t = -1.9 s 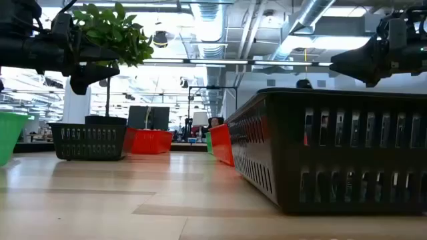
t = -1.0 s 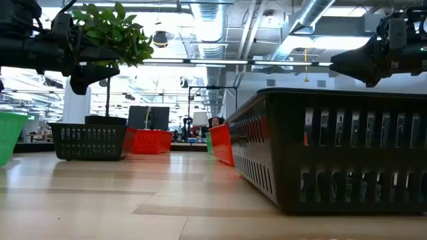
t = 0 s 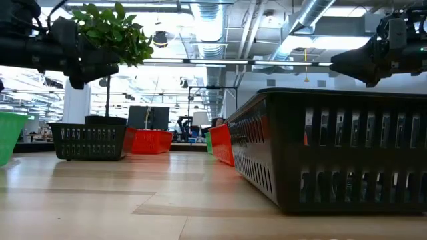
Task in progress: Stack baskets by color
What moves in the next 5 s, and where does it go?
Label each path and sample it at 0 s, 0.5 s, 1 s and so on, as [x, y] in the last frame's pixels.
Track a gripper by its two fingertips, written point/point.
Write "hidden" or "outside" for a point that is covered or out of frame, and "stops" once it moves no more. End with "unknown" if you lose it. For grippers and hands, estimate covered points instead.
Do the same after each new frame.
robot's left gripper: [119, 72]/[121, 64] [120, 72]/[120, 59] [119, 77]/[121, 59] [118, 77]/[121, 59] [118, 68]/[119, 49] [120, 50]/[118, 23] [135, 56]/[141, 31] [146, 75]/[154, 50] [158, 71]/[169, 48] stops
robot's right gripper: [331, 63]/[330, 70] [331, 63]/[330, 70] [331, 55]/[330, 69] [332, 50]/[330, 68] [336, 27]/[332, 46] [344, 1]/[340, 25] [321, 13]/[324, 35] [302, 26]/[310, 46] [304, 67]/[322, 75] [392, 60]/[398, 71] outside

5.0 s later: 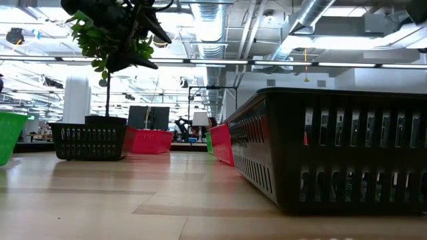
green plastic basket: hidden hidden hidden hidden [400, 57] [292, 64] [249, 83] [243, 95] [237, 107] [233, 114] [229, 122]
robot's left gripper: [158, 68]/[170, 45] [157, 70]/[170, 49] [156, 71]/[169, 50] [156, 71]/[169, 50] [155, 72]/[167, 51] [154, 72]/[165, 51] [153, 73]/[166, 52] [152, 75]/[167, 56] stops
robot's right gripper: outside outside outside outside outside [301, 66]/[301, 66] [249, 82]/[249, 81] [241, 107]/[241, 107] [234, 97]/[234, 97] [230, 108]/[230, 108] [231, 109]/[230, 110]

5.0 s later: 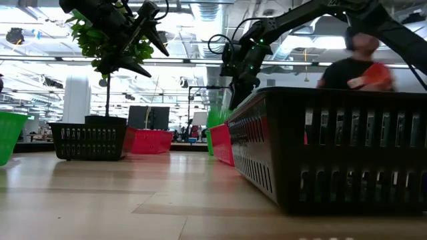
green plastic basket: [229, 122] [227, 128] [227, 131] [227, 141] stops
green plastic basket: [5, 138] [5, 138] [5, 138] [5, 138] [5, 138] [5, 138] [5, 138] [5, 138] [5, 138] [10, 138] [33, 140]
robot's left gripper: [151, 76]/[167, 57] [151, 76]/[167, 57] [151, 77]/[167, 58] [150, 77]/[166, 59] [151, 76]/[166, 56] [57, 74]/[73, 44] outside outside outside outside outside
robot's right gripper: [231, 109]/[230, 110] [227, 99]/[225, 100] [230, 112]/[230, 112] [231, 119]/[231, 120] [241, 77]/[241, 77] [267, 47]/[267, 49] [269, 29]/[269, 32] [269, 15]/[268, 19] outside outside outside

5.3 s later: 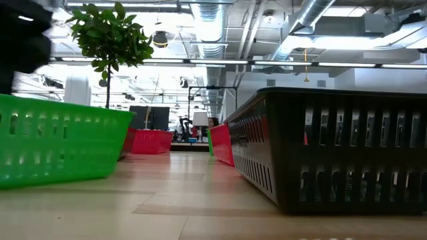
green plastic basket: [47, 141] [54, 141] [56, 141] [56, 141] [51, 141] [63, 141] [99, 110] [128, 47] [220, 48] [233, 75] [235, 95]
robot's left gripper: outside/[18, 127] [150, 114]/[175, 88] [134, 9]/outside outside outside outside outside outside outside outside outside
robot's right gripper: outside outside outside [149, 35]/[168, 55] [125, 94]/[148, 112] [114, 128]/[138, 141] [135, 139]/[137, 140] [153, 70]/[154, 71] [216, 58]/[216, 59] [227, 81]/[227, 82] [227, 90]/[227, 91]

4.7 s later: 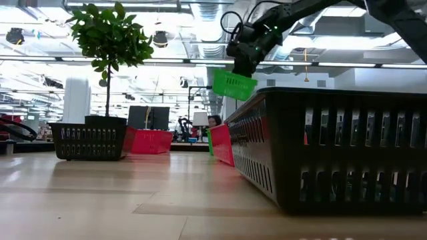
green plastic basket: [234, 85] [236, 102] [234, 112] [232, 116] [231, 116] [232, 117] [229, 125] [227, 139] stops
robot's right gripper: [226, 85]/[226, 85] [224, 95]/[224, 95] [223, 107]/[222, 108] [219, 108]/[219, 108] [220, 109]/[220, 109] [219, 109]/[219, 109] [219, 108]/[219, 109] [221, 97]/[221, 100] [246, 78]/[252, 85] [273, 65]/[281, 72] [270, 109]/[286, 117]

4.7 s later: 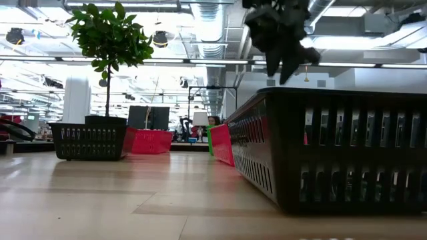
red plastic basket: [242, 143] [242, 143] [243, 142] [246, 132] [247, 99] hidden hidden hidden hidden hidden hidden
robot's left gripper: outside outside outside outside outside outside stops
robot's right gripper: [270, 79]/[283, 86] [264, 122]/[281, 130] [274, 138]/[285, 143] [273, 137]/[274, 137] [256, 88]/[257, 89] [284, 96]/[284, 97] [287, 120]/[288, 120] [289, 131]/[290, 131] [290, 132]/[292, 133] [285, 129]/[293, 132] [310, 99]/[321, 102]

